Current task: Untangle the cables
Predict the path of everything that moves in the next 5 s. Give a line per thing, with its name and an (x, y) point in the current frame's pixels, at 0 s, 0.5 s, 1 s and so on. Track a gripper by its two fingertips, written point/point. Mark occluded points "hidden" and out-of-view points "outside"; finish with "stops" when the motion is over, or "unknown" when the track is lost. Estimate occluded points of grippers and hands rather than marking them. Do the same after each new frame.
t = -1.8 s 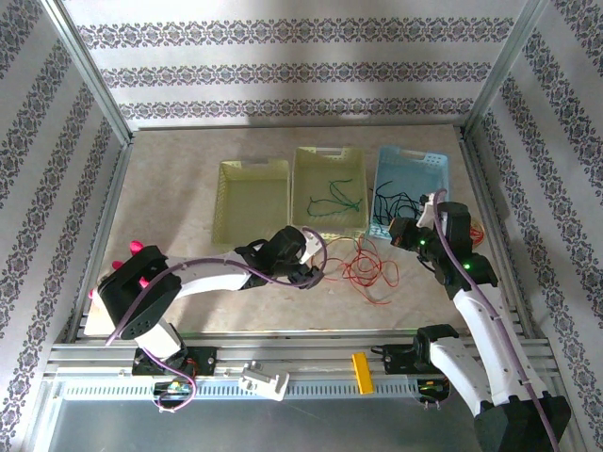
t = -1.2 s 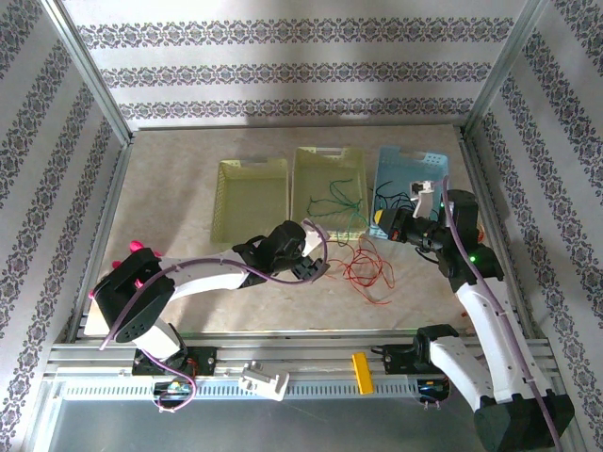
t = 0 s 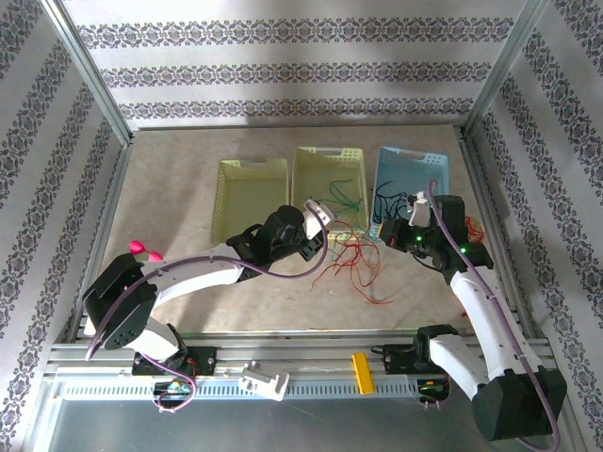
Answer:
red cable: (349, 247) (347, 250) (344, 250) (339, 249) (331, 242) (325, 239) (321, 237) (317, 235) (326, 202) (278, 189) (239, 184)
red cable: (352, 266) (350, 267) (347, 268) (344, 267) (334, 259) (329, 262) (324, 269) (319, 276) stops
red cable: (364, 273) (361, 274) (360, 274) (357, 273) (350, 268) (343, 272) (335, 280) (328, 287) stops
green cable: (355, 222) (356, 213) (349, 202) (343, 194) stops
robot's left gripper: (325, 227)/(325, 227) (323, 238)/(323, 238) (313, 241)/(313, 241) (308, 238)/(308, 238) (307, 221)/(307, 221) (312, 202)/(312, 202) (313, 208)/(313, 208) (310, 202)/(310, 202) (295, 171)/(295, 171) (239, 155)/(239, 155) (225, 177)/(229, 177)
robot's right gripper: (379, 230)/(379, 230) (388, 212)/(389, 213) (384, 192)/(384, 192) (351, 175)/(360, 182) (376, 185)/(389, 192) (358, 210)/(370, 214) (325, 245)/(335, 245) (337, 253)/(347, 255) (347, 255)/(358, 257) (354, 240)/(365, 243) (353, 241)/(365, 243)

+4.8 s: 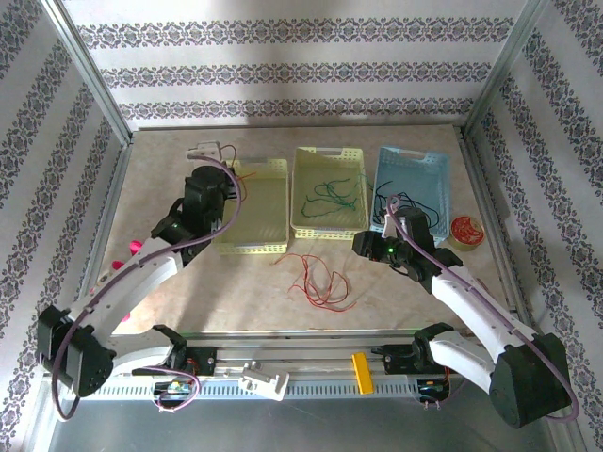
red cable: (236, 179) (242, 192) (249, 205) stops
red cable: (316, 279) (316, 279) (316, 279) (315, 270) (322, 254) (321, 250) (313, 242) (307, 231) (299, 233) (291, 235) (283, 218)
red cable: (326, 287) (326, 287) (326, 287) (324, 267) (327, 236) (324, 233) (317, 244) (309, 251) (301, 255) (293, 258) (307, 235)
robot's left gripper: (217, 163)/(217, 163) (222, 189)/(251, 189) (255, 201)/(284, 208) (270, 211)/(297, 226) (291, 214)/(315, 232) (303, 221)/(320, 236) (312, 225)/(312, 225) (309, 213)/(309, 213) (296, 216)/(296, 216) (285, 219)/(285, 220) (284, 220)/(284, 220)
robot's right gripper: (354, 241)/(365, 244) (343, 256)/(355, 256) (320, 277)/(332, 273) (324, 258)/(325, 258) (344, 220)/(344, 219) (330, 226)/(330, 226) (329, 236)/(339, 235) (310, 272)/(324, 268) (299, 271)/(312, 265) (309, 264)/(323, 259) (296, 266)/(301, 263)

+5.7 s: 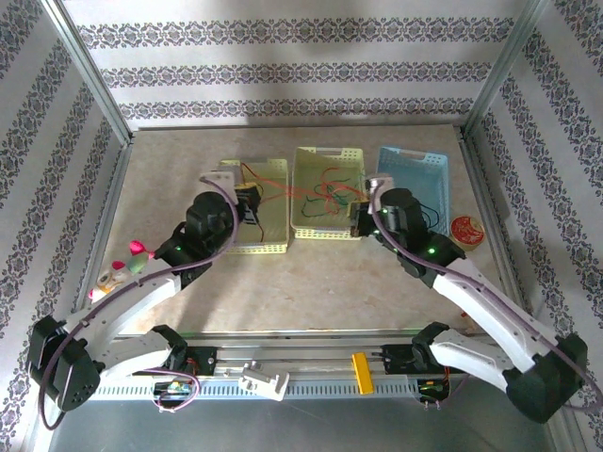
red cable: (272, 187) (227, 197) (215, 198) (225, 189) (235, 179) (248, 202) (250, 224) stops
red cable: (334, 194) (376, 200) (388, 202) (383, 203) (379, 204) (373, 206) (357, 212) (317, 218) (269, 224) (241, 228) (240, 229)
robot's left gripper: (255, 186)/(255, 186) (210, 178)/(210, 177) (224, 178)/(224, 178) (240, 166)/(240, 166) (226, 151)/(227, 151) (249, 180)/(249, 180) (237, 187)/(270, 186) (189, 207)/(220, 193) (174, 224)/(203, 206) (195, 228)/(224, 216) (201, 226)/(233, 220)
robot's right gripper: (351, 205)/(352, 205) (402, 207)/(402, 207) (391, 210)/(391, 211) (387, 207)/(387, 207) (382, 209)/(383, 209) (376, 212)/(377, 212) (361, 216)/(362, 216) (313, 220)/(314, 220) (253, 214)/(262, 212) (323, 192)/(337, 196) (391, 229)/(408, 236)

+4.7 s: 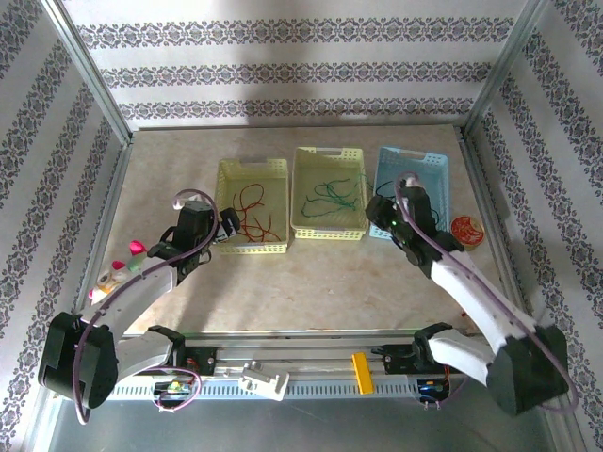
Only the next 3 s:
robot's left gripper: (202, 226)/(230, 216) (182, 244)/(217, 234) (158, 252)/(192, 238) (151, 242)/(185, 233) (168, 221)/(201, 218) (171, 215)/(203, 212) (172, 214)/(205, 212)
robot's right gripper: (371, 203)/(386, 210) (400, 238)/(421, 246) (403, 220)/(439, 227) (401, 202)/(434, 206) (397, 203)/(429, 205) stops

